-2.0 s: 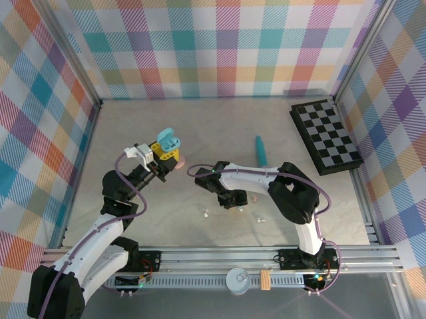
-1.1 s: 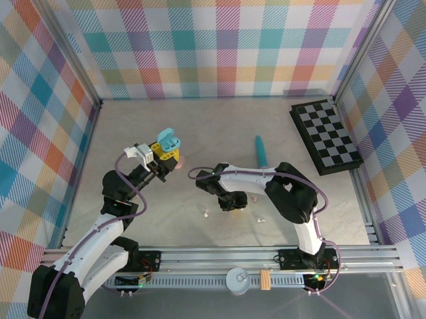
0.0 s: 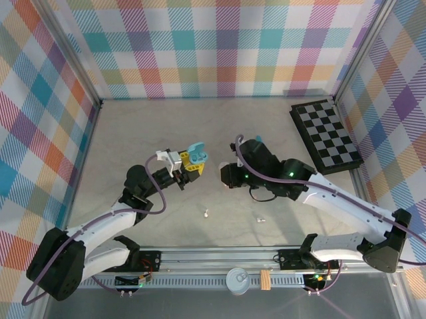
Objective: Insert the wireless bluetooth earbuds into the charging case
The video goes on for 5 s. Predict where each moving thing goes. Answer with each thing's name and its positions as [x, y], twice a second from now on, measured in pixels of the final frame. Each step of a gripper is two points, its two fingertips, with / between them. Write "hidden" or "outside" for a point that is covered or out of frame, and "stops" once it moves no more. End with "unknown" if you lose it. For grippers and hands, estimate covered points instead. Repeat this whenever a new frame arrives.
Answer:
blue charging case: [197, 154] [202, 154] [207, 154] [207, 154] [206, 154] [206, 155] [206, 156] [207, 155] [208, 154] [209, 156] [215, 153]
robot's left gripper: [199, 155]/[203, 163] [208, 157]/[212, 165] [209, 157]/[213, 165] [209, 157]/[213, 165] [209, 156]/[213, 164] [208, 156]/[212, 164] [208, 158]/[212, 166] [208, 155]/[212, 163] [211, 153]/[215, 161] [211, 152]/[215, 161] [203, 152]/[214, 173]
robot's right gripper: [223, 173]/[226, 173] [205, 158]/[209, 158] [201, 158]/[204, 158] [200, 158]/[206, 157] [205, 157]/[213, 156] [210, 150]/[223, 148] [207, 143]/[224, 142] [221, 151]/[232, 155] [210, 151]/[214, 159] [210, 153]/[212, 156] [217, 154]/[220, 156]

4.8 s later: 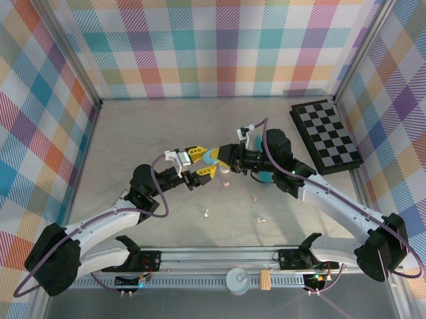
blue charging case: [211, 157] [221, 147] [226, 142] stops
pink charging case: hidden hidden hidden hidden hidden hidden hidden hidden [186, 154] [214, 166] [217, 166]
robot's left gripper: [209, 152]/[216, 166] [196, 157]/[211, 180] [192, 162]/[207, 183] [192, 163]/[207, 184] [182, 160]/[201, 177] [163, 155]/[186, 163] [170, 160]/[186, 169] [176, 163]/[183, 167] [180, 157]/[187, 162] [210, 165]/[214, 174] [217, 167]/[220, 176]
robot's right gripper: [213, 155]/[215, 157] [223, 145]/[226, 147] [225, 138]/[229, 140] [226, 137]/[233, 142] [230, 138]/[243, 143] [223, 155]/[239, 156] [227, 161]/[243, 162] [227, 161]/[243, 163] [233, 162]/[246, 166] [226, 158]/[233, 164] [221, 161]/[227, 166]

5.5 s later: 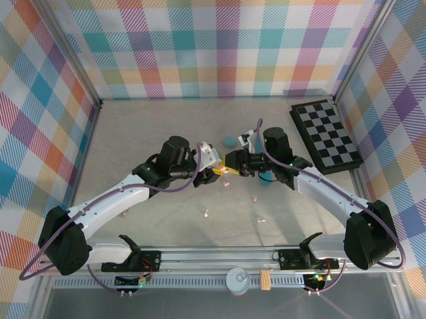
pink charging case: [220, 165] [220, 160] [219, 154] [217, 152] [216, 152] [216, 154] [216, 155] [217, 159] [216, 163] stops
robot's left gripper: [218, 163]/[222, 172] [211, 154]/[221, 173] [211, 146]/[221, 165] [214, 148]/[220, 162] [215, 149]/[220, 160] [216, 149]/[220, 161] [218, 153]/[221, 162] [218, 156]/[220, 166] [217, 163]/[219, 172] stops
robot's right gripper: [220, 164]/[223, 167] [223, 159]/[224, 161] [224, 153]/[223, 156] [222, 151]/[221, 153] [222, 152]/[221, 154] [221, 152]/[220, 154] [221, 154]/[220, 157] [224, 150]/[224, 157] [224, 170]/[230, 155] [217, 173]/[226, 151] [218, 165]/[229, 145]

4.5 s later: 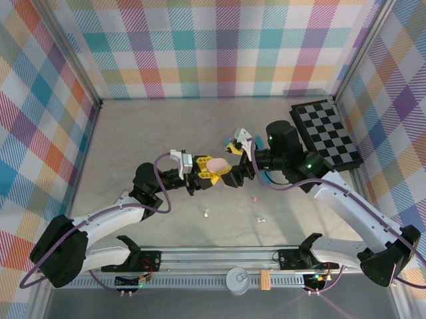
pink charging case: [217, 165] [218, 163] [218, 161] [213, 144] [208, 128] [198, 128] [186, 121] [178, 118] stops
robot's left gripper: [218, 164]/[220, 173] [219, 164]/[221, 172] [219, 162]/[220, 170] [214, 147]/[216, 154] [208, 131]/[211, 137] [199, 131]/[202, 137] [187, 125]/[190, 130] [180, 122]/[184, 128] stops
robot's right gripper: [217, 173]/[225, 151] [218, 166]/[229, 145] [219, 152]/[232, 132] [233, 130]/[247, 117] [246, 122]/[260, 124] [232, 169]/[249, 162] [224, 188]/[236, 175] [220, 187]/[228, 176] [222, 188]/[228, 180] [221, 185]/[226, 178] [224, 186]/[230, 179]

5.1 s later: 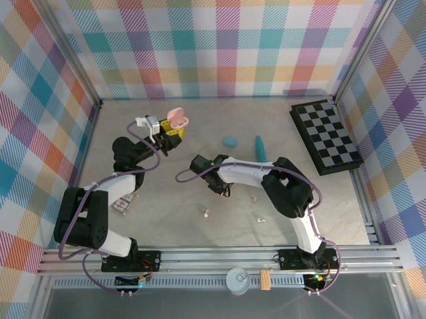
pink charging case: [177, 118] [177, 118] [177, 118] [178, 118] [178, 118] [178, 118] [178, 121] [193, 131] [205, 137] [211, 139] [215, 141]
pink earbud: hidden hidden hidden hidden hidden hidden [236, 156] [230, 150] [227, 146] [221, 144] [215, 143]
robot's left gripper: [179, 122]/[183, 128] [179, 122]/[183, 128] [179, 122]/[183, 128] [179, 121]/[183, 127] [179, 121]/[183, 127] [179, 122]/[183, 127] [180, 124]/[184, 130] [194, 135]/[198, 141] [206, 140]/[210, 147] [213, 142]/[216, 149] [217, 143]/[219, 150]
robot's right gripper: [225, 187]/[230, 179] [224, 186]/[229, 179] [223, 185]/[227, 180] [222, 184]/[225, 181] [223, 182]/[225, 180] [235, 166]/[238, 166] [236, 153]/[238, 154] [229, 143]/[230, 145] [228, 141]/[229, 144] [217, 140]/[218, 143] [213, 138]/[215, 140]

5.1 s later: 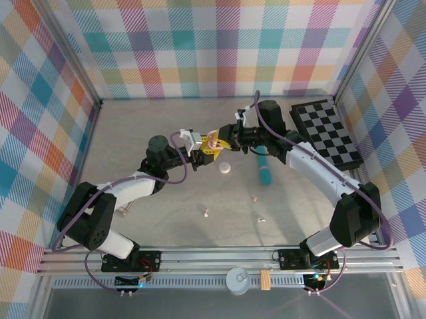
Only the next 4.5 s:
teal pen-shaped tool: [262, 161] [262, 161] [262, 161] [262, 161] [262, 161] [262, 161] [260, 161] [255, 161] [251, 161] [248, 161]
robot's right gripper: [214, 138]/[216, 140] [213, 139]/[215, 141] [213, 139]/[217, 142] [216, 138]/[222, 143] [248, 157]/[256, 160] [255, 192]/[264, 198] [249, 196]/[256, 202] [243, 194]/[250, 199] [244, 188]/[252, 193] [248, 189]/[258, 192]

